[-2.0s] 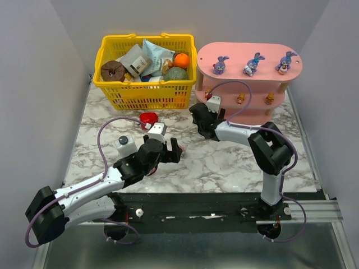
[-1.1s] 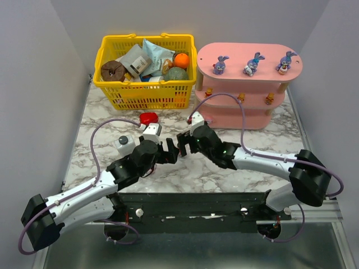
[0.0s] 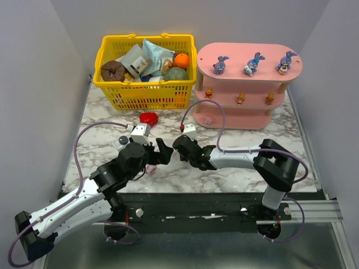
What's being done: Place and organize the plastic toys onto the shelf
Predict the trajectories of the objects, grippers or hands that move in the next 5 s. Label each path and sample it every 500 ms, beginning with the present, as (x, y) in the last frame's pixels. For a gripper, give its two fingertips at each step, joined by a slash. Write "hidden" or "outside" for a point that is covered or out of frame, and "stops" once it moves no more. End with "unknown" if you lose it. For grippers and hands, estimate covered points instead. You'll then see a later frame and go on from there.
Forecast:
robot's left gripper: (154, 147)/(172, 148) (162, 150)/(179, 152) stops
robot's right gripper: (183, 151)/(189, 150) (206, 161)/(212, 158) (199, 164)/(213, 160) (207, 169)/(212, 169) (203, 172)/(203, 172) (207, 167)/(207, 167) (208, 167)/(215, 168) (202, 162)/(216, 162) (204, 160)/(214, 160) (207, 157)/(215, 158) (227, 134)/(235, 137)

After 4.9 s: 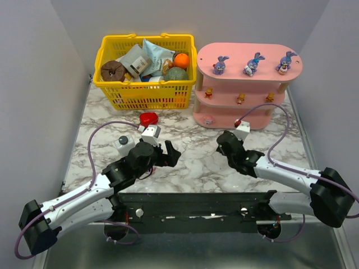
robot's left gripper: (163, 150)/(180, 152) (163, 150)/(180, 153) (163, 150)/(180, 153) (163, 150)/(180, 153) (162, 150)/(179, 153) (162, 150)/(179, 153) (162, 150)/(179, 152) (159, 149)/(176, 152) (133, 140)/(151, 141) (130, 143)/(149, 144) (130, 143)/(149, 145)
robot's right gripper: (221, 142)/(229, 144) (229, 127)/(237, 129) (226, 125)/(234, 127) (224, 121)/(232, 123) (226, 120)/(233, 122) (225, 119)/(235, 122) (223, 119)/(237, 123) (198, 142)/(211, 140) (154, 162)/(168, 153) (142, 172)/(155, 162) (144, 176)/(155, 168)

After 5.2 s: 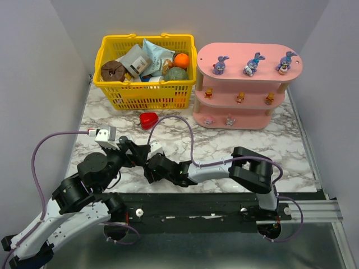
robot's right gripper: (145, 174)/(155, 168) (160, 164)/(171, 160) (212, 138)/(223, 139) (234, 133)/(245, 135) (241, 130)/(251, 135) (247, 130)/(254, 139) (249, 129)/(256, 138) (250, 123)/(257, 132) stops

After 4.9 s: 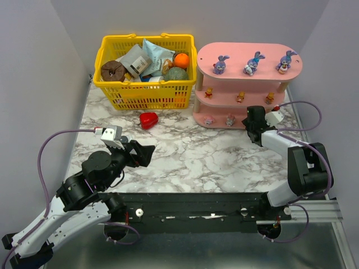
round pink frilly figurine: hidden (245, 133) (233, 148) (231, 146) (232, 147) (232, 148) (230, 147) (209, 144) (193, 157) (192, 160) (194, 162)
robot's left gripper: (135, 143)/(154, 146) (135, 143)/(154, 146) (135, 143)/(154, 146) (140, 144)/(158, 148) (141, 144)/(158, 147) (139, 144)/(156, 147) (138, 144)/(156, 147) (147, 146)/(164, 150) (170, 151)/(185, 157) (185, 157)/(192, 161) (189, 161)/(194, 164)
robot's right gripper: (249, 121)/(257, 131) (250, 121)/(255, 128) (246, 123)/(254, 134) (234, 141)/(242, 153) (230, 139)/(240, 151) (226, 145)/(235, 156) (228, 150)/(230, 153) (205, 150)/(209, 151) (192, 163)/(194, 161) (189, 168)/(192, 165) (191, 169)/(194, 166)

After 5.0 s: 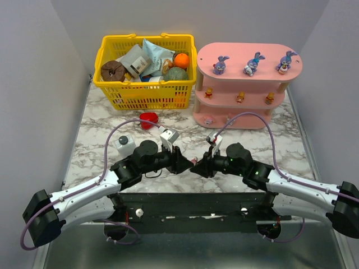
round pink frilly figurine: (194, 162) (194, 165) (196, 168) hidden hidden (209, 171) (208, 173) (211, 171) (220, 161) (249, 139) (254, 129)
robot's left gripper: (189, 160)/(193, 163) (188, 160)/(193, 164) (204, 164)/(208, 169) (207, 167)/(212, 172) (203, 163)/(214, 175) (193, 162)/(206, 174) (181, 159)/(196, 170) (176, 158)/(191, 168) (170, 157)/(186, 166) (165, 156)/(182, 165) (164, 156)/(181, 165)
robot's right gripper: (191, 169)/(193, 166) (203, 166)/(215, 164) (214, 162)/(228, 170) (214, 165)/(226, 176) (210, 164)/(220, 176) (208, 166)/(216, 176) (206, 167)/(212, 175) (207, 169)/(211, 174) (219, 157)/(222, 162) (250, 136)/(252, 142) (253, 124)/(255, 130)

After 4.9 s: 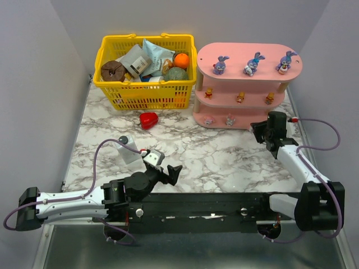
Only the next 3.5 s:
round pink frilly figurine: (254, 129) (256, 127) (257, 125) (256, 122) stops
robot's right gripper: (253, 125)/(255, 131) (255, 123)/(256, 129) (257, 122)/(257, 128) (256, 118)/(256, 124) (256, 117)/(256, 126) (257, 112)/(257, 124) (258, 114)/(258, 128) (258, 126)/(267, 138)

